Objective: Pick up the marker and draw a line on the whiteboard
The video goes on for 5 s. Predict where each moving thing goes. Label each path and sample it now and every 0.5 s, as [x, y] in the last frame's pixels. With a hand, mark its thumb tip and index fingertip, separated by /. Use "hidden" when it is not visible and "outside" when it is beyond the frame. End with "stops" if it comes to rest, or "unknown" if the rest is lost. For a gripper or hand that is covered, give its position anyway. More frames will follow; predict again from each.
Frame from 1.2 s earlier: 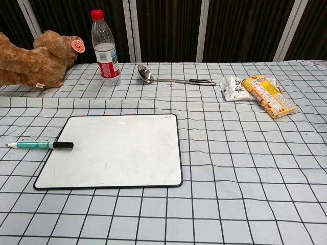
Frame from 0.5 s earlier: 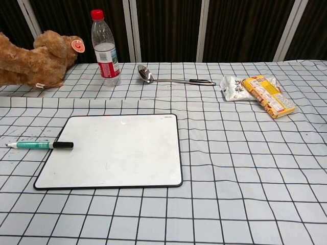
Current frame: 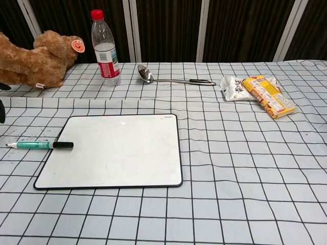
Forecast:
green marker with black cap: [40, 145] [40, 145] [40, 145] [44, 141] [54, 129] [100, 91] [124, 100] [129, 108] [131, 112] [132, 114] [114, 108]
robot hand with orange thumb: [0, 142]/[3, 122] [27, 147]/[32, 134] [40, 150]/[45, 139] [50, 146]/[52, 137] [60, 134]/[60, 125] [106, 93]/[104, 80] [130, 102]/[126, 89] [135, 110]/[131, 99] [137, 114]/[132, 103] [137, 116]/[133, 105] [119, 110]/[116, 100]

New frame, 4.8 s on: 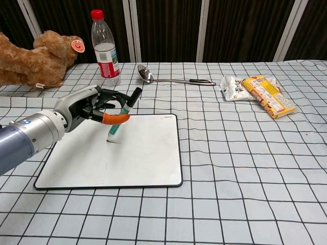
green marker with black cap: [123, 114] [99, 98] [102, 95] [110, 104] [114, 110] [112, 115] [101, 117] [85, 87] [69, 94] [59, 125] [73, 128]
robot hand with orange thumb: [129, 117]/[126, 107] [105, 100]/[101, 89] [108, 96]/[104, 85] [116, 105]/[112, 95] [120, 111]/[116, 101] [119, 116]/[115, 106] [108, 118]/[105, 108] [92, 90]/[88, 77] [75, 100]/[73, 87] [61, 132]/[61, 120] [61, 141]/[61, 125]

